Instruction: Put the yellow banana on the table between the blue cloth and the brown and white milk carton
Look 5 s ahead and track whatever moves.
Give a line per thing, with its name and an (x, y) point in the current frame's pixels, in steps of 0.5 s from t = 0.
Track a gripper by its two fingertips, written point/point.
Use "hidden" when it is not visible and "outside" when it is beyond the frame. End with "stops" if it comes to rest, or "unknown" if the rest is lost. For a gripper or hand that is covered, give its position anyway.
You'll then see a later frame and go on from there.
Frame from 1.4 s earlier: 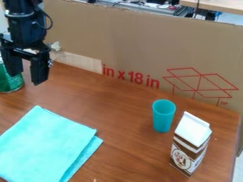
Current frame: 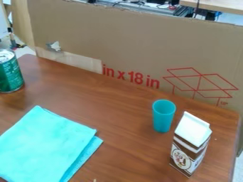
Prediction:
yellow banana: hidden hidden hidden hidden (7, 90) (29, 108) (55, 140) (85, 166) hidden (110, 177) (110, 177)
black robot gripper: outside outside outside outside (0, 87)/(19, 94) (22, 106)/(42, 115) (48, 140)/(68, 150) (77, 168)/(96, 173) (96, 181)/(121, 181) (85, 176)/(113, 181) (60, 118)/(86, 123)

